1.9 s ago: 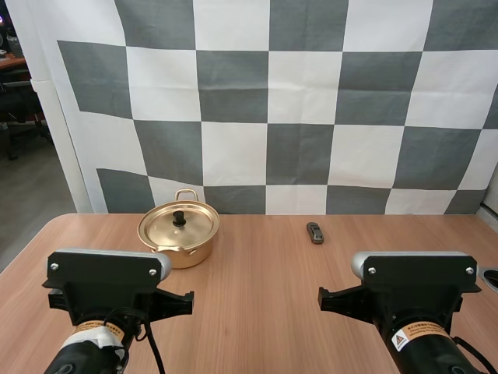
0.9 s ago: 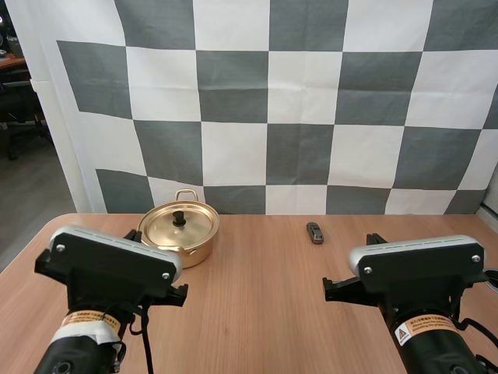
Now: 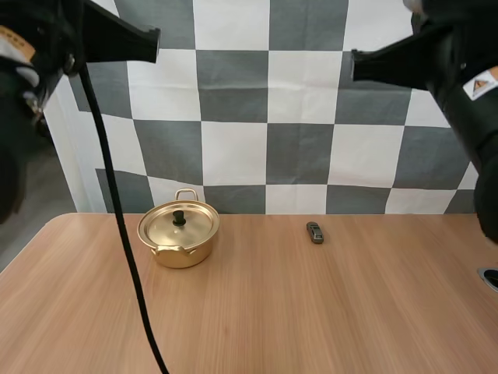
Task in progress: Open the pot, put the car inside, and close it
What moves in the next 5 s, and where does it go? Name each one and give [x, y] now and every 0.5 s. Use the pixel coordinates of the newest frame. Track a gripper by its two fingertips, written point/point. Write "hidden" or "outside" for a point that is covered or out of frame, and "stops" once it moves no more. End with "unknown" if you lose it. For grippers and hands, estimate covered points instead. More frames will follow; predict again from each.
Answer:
robot's left gripper: outside [105, 1]/[105, 1] [117, 20]/[117, 20] [135, 138]/[135, 138] [125, 154]/[159, 174] [142, 171]/[175, 188] [160, 191]/[190, 203] [166, 206]/[195, 216] [168, 208]/[196, 219] [169, 215]/[197, 225] [174, 214]/[192, 220]
robot's right gripper: [420, 8]/[420, 8] [381, 26]/[381, 26] [364, 32]/[364, 32] [378, 5]/[378, 5] [373, 6]/[373, 6] stops

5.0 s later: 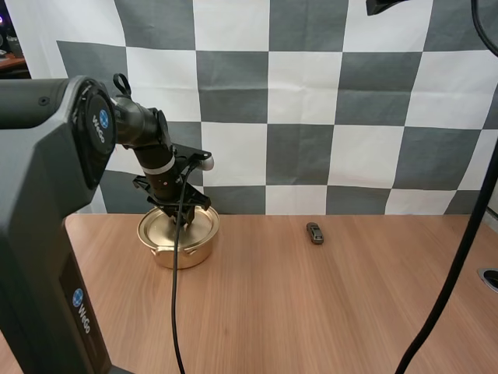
gold pot lid with black knob: [178, 224] [177, 224] [176, 211] [166, 139] [148, 66] [134, 38] [133, 37] stops
robot's left gripper: [174, 214]/[192, 220] [178, 214]/[188, 217] [176, 200]/[187, 203] [163, 132]/[177, 136] [140, 38]/[161, 43] [120, 13]/[144, 20] [120, 13]/[144, 20] [121, 13]/[145, 20] [120, 13]/[144, 20] stops
robot's right gripper: [373, 3]/[373, 3] [373, 3]/[373, 3] [370, 17]/[370, 17] [359, 72]/[359, 72] [340, 120]/[340, 120] [313, 182]/[313, 182] [310, 181]/[313, 181] [294, 182]/[324, 181] [296, 201]/[324, 197] [315, 227]/[329, 224] [308, 227]/[335, 224]

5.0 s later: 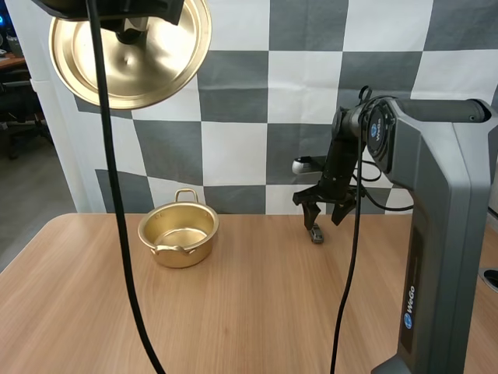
gold pot lid with black knob: [130, 37] [128, 38] [129, 38] [127, 38] [122, 40] [122, 40] [108, 23] [80, 0] [68, 0] [49, 0] [37, 0]
small dark gray toy car: [315, 233] [315, 233] [315, 233] [315, 233] [315, 233] [314, 235] [293, 166] [257, 135] [202, 183] [196, 212] [186, 213]
robot's left gripper: [116, 13]/[141, 21] [115, 13]/[139, 21] [115, 13]/[139, 21] [113, 13]/[138, 22] [109, 14]/[133, 22] [109, 14]/[134, 23] [105, 5]/[131, 13] outside outside outside outside
robot's right gripper: [308, 227]/[335, 224] [306, 220]/[333, 215] [305, 230]/[332, 225] [305, 232]/[331, 226] [304, 244]/[329, 239] [303, 245]/[315, 243] [277, 167]/[288, 167] [247, 132]/[259, 129] [194, 185]/[204, 179] [184, 215]/[194, 209] [172, 213]/[182, 206]

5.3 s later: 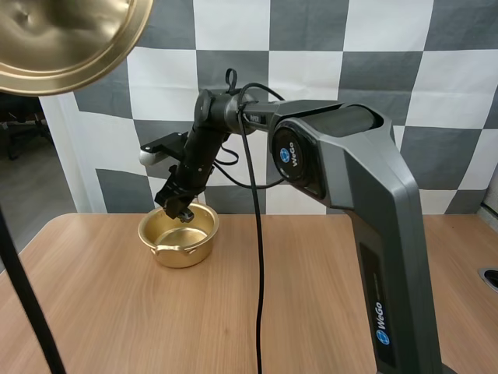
gold pot lid with black knob: [30, 0] [30, 0] [30, 0] [29, 0] [28, 0] [26, 0] [21, 0] [19, 0] [13, 0] [57, 32] [122, 108]
small dark gray toy car: [180, 213] [180, 222] [181, 231] [182, 236] stops
robot's left gripper: outside outside outside outside outside outside outside outside outside outside [124, 92]/[141, 99]
robot's right gripper: [170, 214]/[180, 207] [170, 223]/[180, 216] [172, 234]/[182, 227] [174, 239]/[183, 232] [173, 237]/[182, 231] [171, 238]/[181, 231] [159, 239]/[178, 228] [163, 236]/[183, 222] [155, 195]/[176, 179] [212, 97]/[240, 82] outside

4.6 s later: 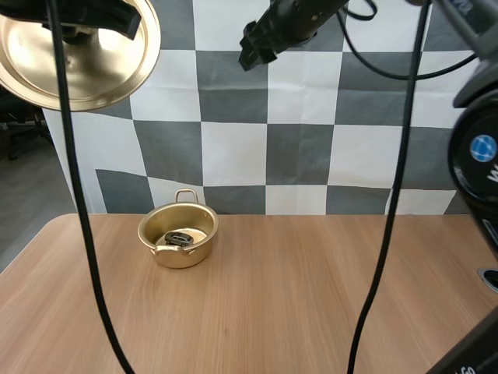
gold pot lid with black knob: [73, 43] [134, 124] [170, 181] [172, 190] [168, 211] [171, 213] [175, 217] [177, 222] stops
robot's left gripper: outside [134, 108]/[149, 115] [167, 166]/[178, 169] [172, 182]/[184, 185] [169, 200]/[180, 204] [173, 206]/[184, 210] [174, 202]/[184, 205] [178, 214]/[189, 217] [176, 220]/[187, 223] [168, 217]/[193, 226] [167, 211]/[194, 222]
robot's right gripper: [219, 89]/[247, 74] outside outside outside outside outside outside outside stops

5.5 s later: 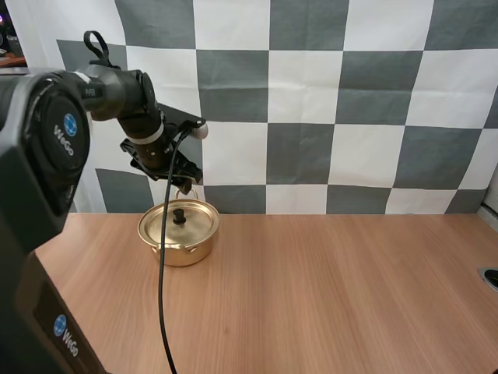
robot's left gripper: [160, 178]/[189, 192] [129, 44]/[158, 55] outside outside outside [24, 50]/[24, 50] [110, 189]/[110, 189] [136, 273]/[136, 273] [131, 269]/[131, 269] stops
robot's right gripper: outside outside outside outside outside [382, 119]/[382, 119] [375, 127]/[375, 127] [352, 190]/[352, 190] [358, 210]/[359, 210] [359, 232]/[359, 232] [353, 265]/[353, 265]

